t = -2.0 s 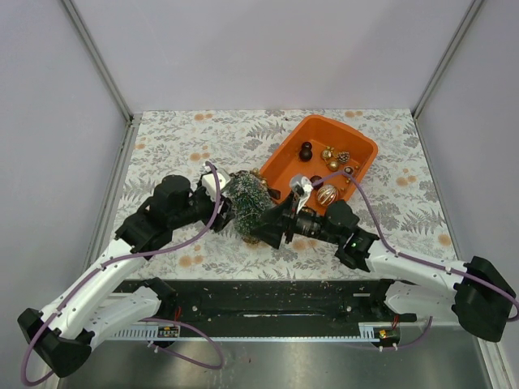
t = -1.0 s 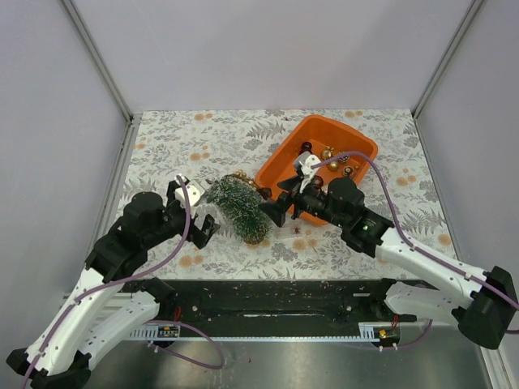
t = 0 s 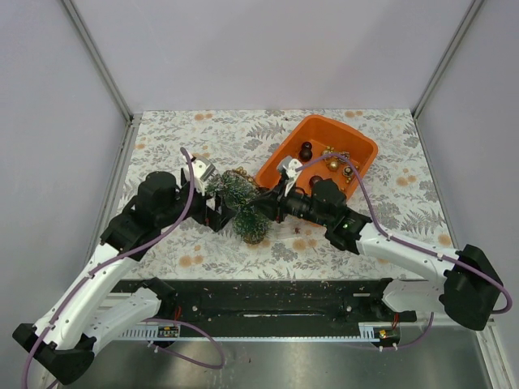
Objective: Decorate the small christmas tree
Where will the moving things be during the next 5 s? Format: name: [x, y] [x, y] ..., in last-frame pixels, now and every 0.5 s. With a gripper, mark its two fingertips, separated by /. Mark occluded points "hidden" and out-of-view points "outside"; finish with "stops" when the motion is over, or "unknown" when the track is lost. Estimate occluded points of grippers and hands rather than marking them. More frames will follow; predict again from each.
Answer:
small green christmas tree: [242, 206] [239, 211] [236, 216] [245, 224] [244, 226] [243, 227] [242, 228] [244, 218] [254, 204] [253, 208] [251, 215]
gold berry sprig with brown ribbon: [247, 178] [251, 186] [251, 193] [261, 202] [258, 203] [256, 203] [253, 203] [261, 198] [278, 198] [278, 205] [275, 213]
robot's left gripper: [214, 195]/[237, 211] [218, 191]/[239, 206] [234, 204]/[237, 209] [237, 206]/[242, 230] [235, 208]/[240, 236] [233, 207]/[239, 236] [228, 202]/[239, 233] [210, 192]/[229, 218] [214, 202]/[231, 228] [230, 200]/[243, 223] [241, 210]/[243, 217]
robot's right gripper: [250, 203]/[253, 200] [239, 220]/[239, 220] [236, 227]/[239, 224] [272, 220]/[297, 191] [262, 192]/[268, 156] [249, 212]/[240, 181] [230, 213]/[224, 199] [233, 195]/[233, 195] [246, 170]/[246, 170] [242, 182]/[242, 182] [245, 193]/[245, 193]

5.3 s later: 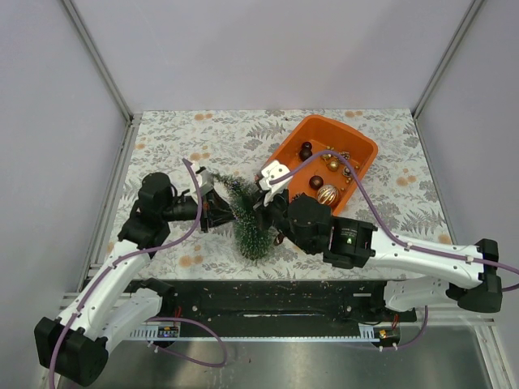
small green christmas tree: [250, 219] [250, 222] [249, 223] [248, 225] [247, 228] [245, 230] [244, 232] stops
gold berry sprig with brown ribbon: [274, 217] [274, 221] [274, 224] [273, 226] [272, 229] [271, 232] [271, 234] stops
orange plastic bin: [317, 169] [317, 169] [317, 169] [318, 169] [322, 171] [326, 172] stops
dark brown bauble: [306, 155] [306, 155] [306, 155] [307, 155] [311, 156] [314, 157] [317, 158] [317, 158] [317, 158] [314, 160] [310, 163]
robot's left gripper: [244, 215]/[244, 215] [239, 225]/[239, 225] [242, 216]/[242, 216] [240, 223]/[240, 224] [239, 227]/[239, 227] [239, 228]/[239, 228] [238, 229]/[238, 229] stops
robot's right gripper: [244, 196]/[246, 195] [264, 187]/[296, 169] [319, 141]/[348, 148] [326, 167]/[350, 178] [350, 165]/[372, 174] [344, 173]/[363, 180] [342, 176]/[360, 182] [339, 169]/[356, 175] [339, 169]/[351, 174] [345, 170]/[346, 170] [335, 150]/[346, 153]

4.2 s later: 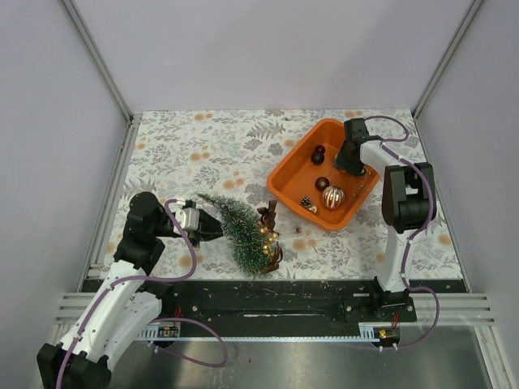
gold bauble: hidden hidden hidden [329, 170] [329, 172] [328, 163] [318, 159] [293, 191] [283, 207] [269, 217] [262, 223]
dark brown bauble: [317, 158] [313, 161] [309, 164] [306, 167] [306, 167] [306, 167] [306, 167] [306, 167] hidden hidden [306, 167]
robot's right gripper: [340, 170]/[351, 175] [342, 156]/[344, 157] [332, 166]/[344, 169] [324, 165]/[339, 169] [325, 169]/[337, 172] [326, 167]/[336, 170] [320, 141]/[330, 144] [289, 179]/[291, 181] [277, 209]/[276, 207] [264, 211]/[263, 208] [252, 219]/[251, 216]

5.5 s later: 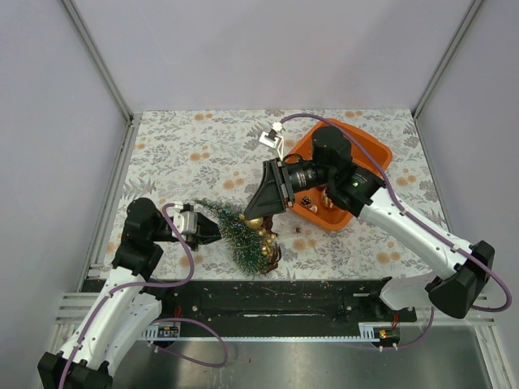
gold bauble: [254, 220] [253, 210] [255, 205] [262, 218] [263, 225] [257, 224] [251, 219] [255, 218] [259, 217] [264, 223] [265, 221]
robot's right gripper: [245, 217]/[244, 214] [239, 210]/[239, 207] [247, 199]/[248, 198] [253, 214]/[254, 212] [255, 220]/[255, 217] [252, 230]/[253, 227] [240, 216]/[241, 211] [246, 211]/[248, 206] [251, 214]/[253, 210] [254, 218]/[256, 213] [255, 219]/[260, 211]

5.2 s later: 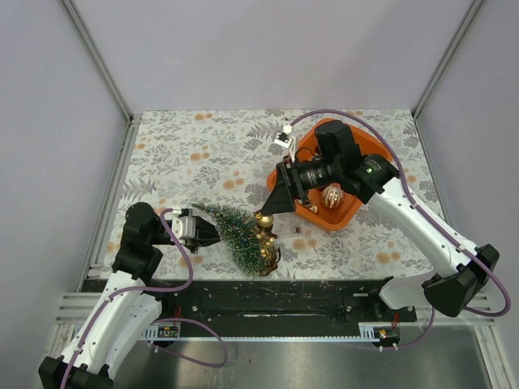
frosted pine cone: hidden hidden hidden [348, 166] [347, 166] [340, 169] [333, 166] [326, 176] [315, 208] [304, 233] [286, 263]
robot's right gripper: [262, 212]/[268, 203] [282, 194]/[296, 181] [333, 172]/[357, 174] [341, 162]/[362, 165] [340, 164]/[358, 166] [341, 166]/[346, 167] [330, 161]/[337, 163] [324, 172]/[332, 174] [314, 215]/[317, 214] [307, 234]/[306, 232] [296, 256]/[294, 253]

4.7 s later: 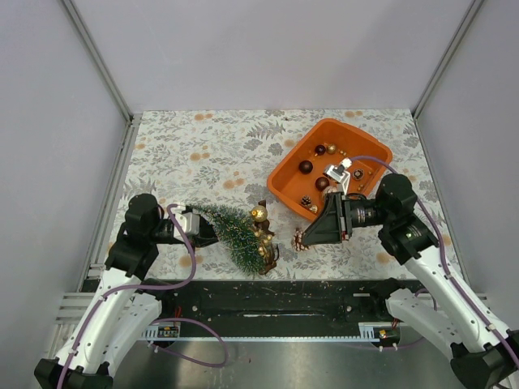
small green christmas tree: [238, 234] [238, 235] [236, 232] [235, 229] [236, 231] [237, 228] [238, 224] [241, 220] [244, 214] stops
gold berry sprig with brown ribbon: [265, 238] [265, 238] [263, 233] [262, 230] [262, 228] [264, 226] [266, 223] [269, 218] [271, 213] [271, 207] [268, 207]
gold bauble: [259, 213] [257, 212] [255, 209] [251, 202] [248, 199] [252, 197] [259, 194] [264, 190] [265, 183] stops
frosted pine cone: [299, 241] [274, 283] [258, 294] [258, 282] [261, 274] [261, 270] [262, 266] [266, 263] [267, 253] [261, 251] [258, 244]
robot's left gripper: [233, 236]/[233, 236] [232, 236]/[232, 237] [231, 236]/[231, 237] [229, 229]/[230, 230] [229, 234]/[229, 235] [229, 229]/[230, 230] [231, 220]/[231, 221] [236, 211]/[236, 212] [237, 205]/[238, 206] [239, 200]/[239, 201] [237, 207]/[237, 208]
robot's right gripper: [301, 241]/[300, 239] [278, 285]/[278, 280] [252, 298]/[256, 291] [256, 282]/[262, 274] [262, 274]/[268, 266] [258, 274]/[264, 266] [257, 270]/[263, 262] [264, 266]/[270, 257] [265, 257]/[271, 249] [258, 255]/[264, 246] [258, 243]/[264, 235]

